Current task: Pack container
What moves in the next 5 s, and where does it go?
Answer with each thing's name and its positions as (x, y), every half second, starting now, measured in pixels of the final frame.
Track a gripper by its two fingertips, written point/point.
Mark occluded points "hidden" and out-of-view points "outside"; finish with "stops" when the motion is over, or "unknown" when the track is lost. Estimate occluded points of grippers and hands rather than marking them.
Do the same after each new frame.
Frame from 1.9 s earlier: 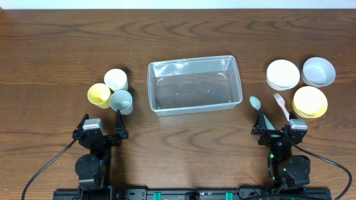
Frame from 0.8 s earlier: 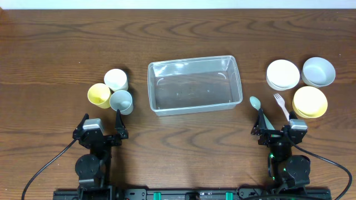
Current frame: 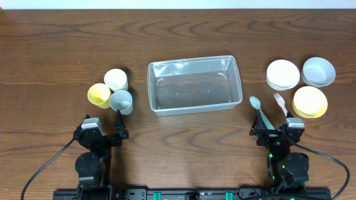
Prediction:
robot's left gripper: (90, 116)/(118, 111) (85, 110)/(114, 102) (83, 118)/(114, 109) (89, 119)/(109, 113) (89, 119)/(109, 113) (85, 120)/(113, 112) (97, 99)/(119, 96) (113, 102)/(133, 101) (121, 105)/(127, 104) (131, 106)/(131, 106) (138, 80)/(138, 80)
robot's right gripper: (258, 111)/(287, 113) (249, 94)/(280, 91) (252, 64)/(253, 64) (228, 83)/(228, 83) (232, 105)/(232, 105) (224, 88)/(227, 87) (251, 49)/(285, 46) (255, 61)/(287, 61) (255, 64)/(285, 64) stops

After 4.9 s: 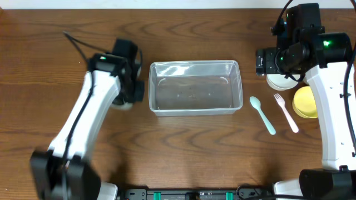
grey cup: (122, 99) hidden hidden (162, 78) (162, 78) (162, 78) (162, 78) (162, 78) (162, 78) hidden hidden
white cup: hidden hidden (116, 81) (116, 81) (116, 81) (116, 81) (116, 82) (116, 79) (116, 77) (139, 87) (161, 99)
robot's left gripper: (133, 95)/(133, 95) (168, 70)/(168, 70) (173, 82)/(174, 82) (168, 80)/(173, 82) (162, 67)/(177, 75) (105, 58)/(124, 59) (113, 76)/(130, 76) (124, 83)/(125, 83) (126, 81)/(126, 81) (149, 76)/(150, 76) (168, 103)/(169, 103)
robot's right gripper: (257, 65)/(286, 64) (257, 64)/(287, 64) (257, 64)/(287, 64) (257, 64)/(287, 64) (269, 60)/(303, 64) (307, 63)/(338, 77) stops

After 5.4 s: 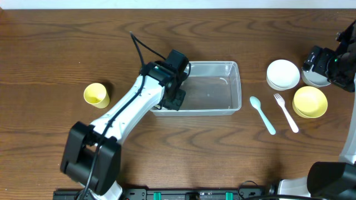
yellow cup: (97, 95) (97, 95) hidden (97, 95) (97, 95) (98, 97) (104, 89) (136, 83) (187, 79) (179, 81) (179, 81)
robot's left gripper: (170, 103)/(171, 103) (162, 103)/(178, 109) (136, 58)/(160, 66) (91, 85)/(113, 81) (102, 97)/(114, 94) (108, 96)/(109, 96) (109, 98)/(110, 98) (166, 66)/(166, 66) (191, 83)/(191, 84) (184, 85)/(188, 88) (176, 80)/(189, 90)

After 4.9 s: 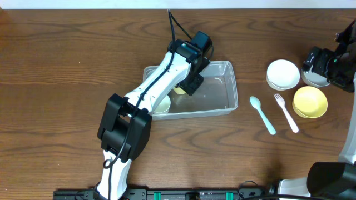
white bowl: (283, 75) (283, 75) (283, 75) (283, 75) (283, 72) (283, 69) (284, 65) (250, 53) (223, 71) (216, 81) (207, 88)
robot's left gripper: (179, 81)/(191, 90) (147, 57)/(168, 64) (89, 63)/(110, 57) (90, 66)/(111, 60) stops
robot's right gripper: (304, 66)/(335, 80) (296, 66)/(327, 78) (268, 57)/(301, 57) (254, 71)/(280, 69) (259, 81)/(273, 80) (267, 80)/(267, 80) (268, 67)/(268, 67) (224, 55)/(224, 55) (207, 81)/(207, 81) (203, 91)/(203, 91) (197, 95)/(208, 85)

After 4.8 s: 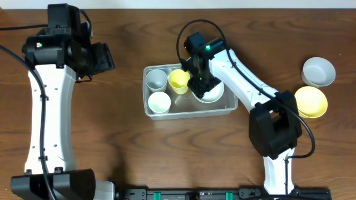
yellow bowl: (310, 102) (310, 102) (310, 102) (310, 102) (310, 104) (307, 102) (287, 59) (246, 67) (211, 79) (207, 87) (207, 87)
robot's right gripper: (197, 95)/(208, 86) (199, 82)/(215, 73) (302, 46)/(333, 63) (291, 89)/(315, 103) (293, 103)/(300, 107) (295, 102)/(295, 102) (254, 49)/(254, 49) (201, 77)/(201, 77) (197, 86)/(205, 80) (198, 84)/(208, 78) (280, 37)/(310, 38)

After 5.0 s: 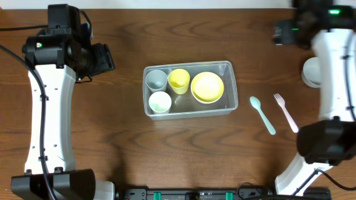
grey bowl: (318, 72) (318, 72) (317, 73) (315, 76) (293, 48) (246, 51) (213, 73) (209, 85) stops
robot's right gripper: (280, 37)/(310, 38) (295, 60)/(320, 66) (295, 72)/(304, 74) (301, 73)/(301, 73) (289, 42)/(289, 42) (214, 56)/(214, 56) (196, 81)/(196, 81) (194, 87)/(202, 81) (196, 80)/(201, 77) (286, 51)/(312, 53) (292, 90)/(315, 94)

